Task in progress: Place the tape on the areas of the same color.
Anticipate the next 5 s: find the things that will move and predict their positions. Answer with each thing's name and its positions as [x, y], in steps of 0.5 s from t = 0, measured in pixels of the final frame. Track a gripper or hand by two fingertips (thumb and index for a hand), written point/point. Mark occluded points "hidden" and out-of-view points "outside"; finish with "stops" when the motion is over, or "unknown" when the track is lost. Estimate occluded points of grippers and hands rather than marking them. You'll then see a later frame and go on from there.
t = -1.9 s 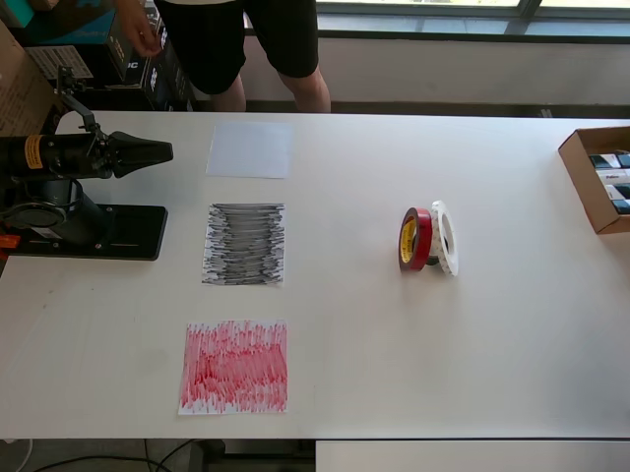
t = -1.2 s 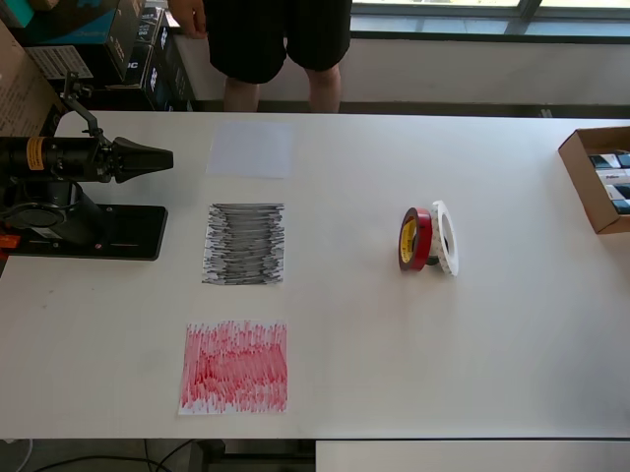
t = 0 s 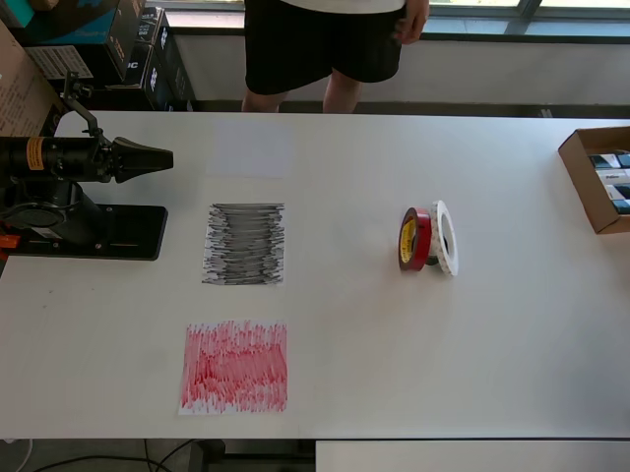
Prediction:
hand on the right: [399, 36]/[402, 43] [409, 32]/[409, 39] [405, 30]/[406, 37] [401, 28]/[402, 34] [397, 30]/[400, 35] [397, 30]/[400, 35] [397, 29]/[399, 34] [396, 30]/[398, 36] [388, 72]/[405, 84] [377, 142]/[417, 164] [397, 119]/[403, 160]
robot's right gripper: [171, 158]/[171, 158] [171, 158]/[171, 158] [172, 159]/[172, 159] [162, 134]/[162, 134] [171, 59]/[171, 59] outside [258, 31]/[258, 31] [292, 123]/[292, 122] [313, 169]/[313, 169] [327, 189]/[327, 189] [353, 179]/[353, 179]

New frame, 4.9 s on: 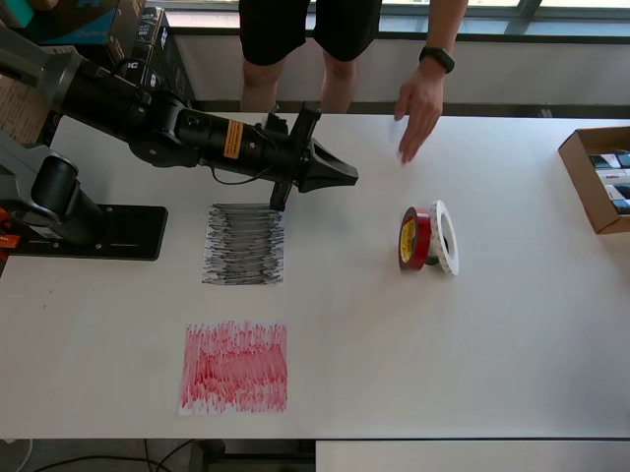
hand on the right: [397, 119]/[403, 160] outside [474, 91]/[506, 95] [418, 124]/[453, 134] [390, 101]/[408, 109] outside [408, 54]/[415, 55] [384, 46]/[391, 49] [392, 49]/[400, 51] [389, 46]/[396, 49] [385, 44]/[392, 47]
robot's right gripper: [352, 180]/[352, 180] [357, 189]/[357, 189] [396, 202]/[396, 202] [400, 208]/[400, 207] [398, 218]/[398, 218] [406, 211]/[406, 210] [395, 209]/[395, 209] [408, 219]/[408, 219] [410, 220]/[412, 217] [403, 218]/[404, 214] [403, 217]/[404, 214]

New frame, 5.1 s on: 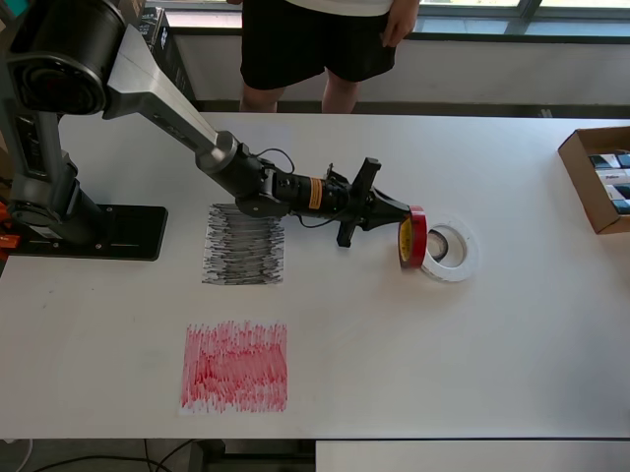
red tape roll: [412, 237] [413, 242] [411, 240] [408, 237] [411, 239] [412, 237] [401, 216] [379, 175] [356, 133] [335, 144] [268, 244]
robot's right gripper: [402, 218]/[404, 214] [400, 223]/[407, 209] [412, 217]/[419, 203] [408, 223]/[415, 209] [418, 223]/[423, 215] [424, 221]/[427, 216] [408, 194]/[411, 189] [396, 129]/[399, 122] [365, 99]/[369, 93] [356, 139]/[360, 138] [269, 270]/[270, 276]

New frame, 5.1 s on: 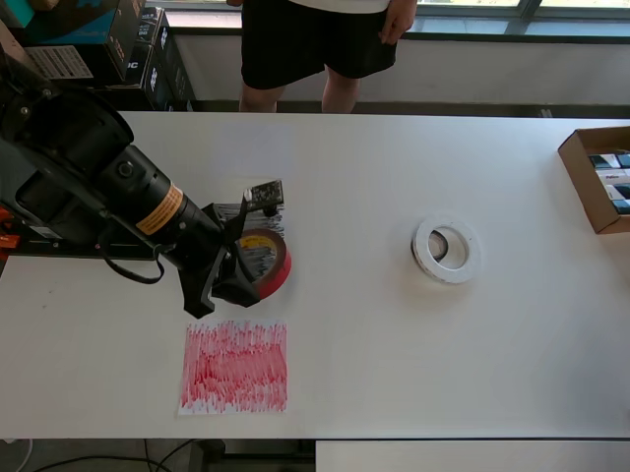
red tape roll: [252, 266] [207, 342] [223, 384] [239, 367] [239, 360] [233, 358] [234, 361] [235, 363] stops
robot's right gripper: [251, 291]/[251, 297] [199, 372]/[197, 380] [222, 412]/[219, 420] [234, 393]/[232, 401] [238, 388]/[236, 396] [229, 385]/[228, 393] [231, 388]/[230, 396] [232, 385]/[230, 399] [240, 389]/[237, 409] [334, 387]/[333, 411] [394, 259]/[393, 278]

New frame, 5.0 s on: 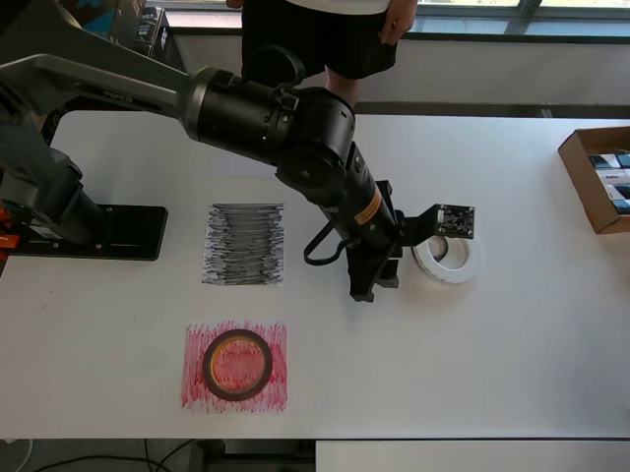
white tape roll: [448, 250] [448, 250] [448, 250] [448, 250] [448, 250] [448, 248] [448, 244] [447, 242] [441, 250] [443, 234] [430, 198]
robot's right gripper: [394, 259]/[393, 278] [418, 242]/[414, 257] [441, 246]/[434, 261] [431, 257]/[423, 270] [442, 245]/[432, 257] [434, 246]/[424, 258] [439, 246]/[429, 258] [432, 252]/[425, 261] [428, 260]/[423, 267] [437, 255]/[433, 264] [434, 227]/[435, 236]

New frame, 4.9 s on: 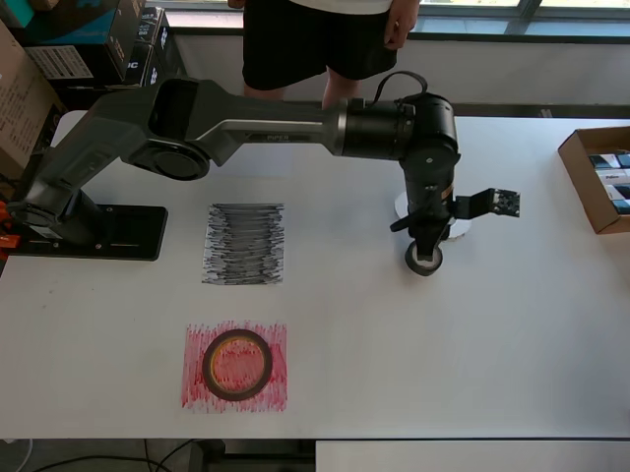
white tape roll: [433, 208] [417, 154] [342, 147] [266, 139] [256, 135] [255, 131] [254, 131] [252, 132] [250, 135] [255, 145] [257, 147]
robot's right gripper: [434, 231]/[434, 240] [427, 164]/[432, 172] [340, 124]/[346, 129] [281, 141]/[287, 146] [269, 135]/[276, 138] [269, 127]/[275, 130] [266, 123]/[272, 126] [264, 127]/[273, 132] [263, 127]/[273, 132] [271, 128]/[281, 132] [276, 129]/[286, 133]

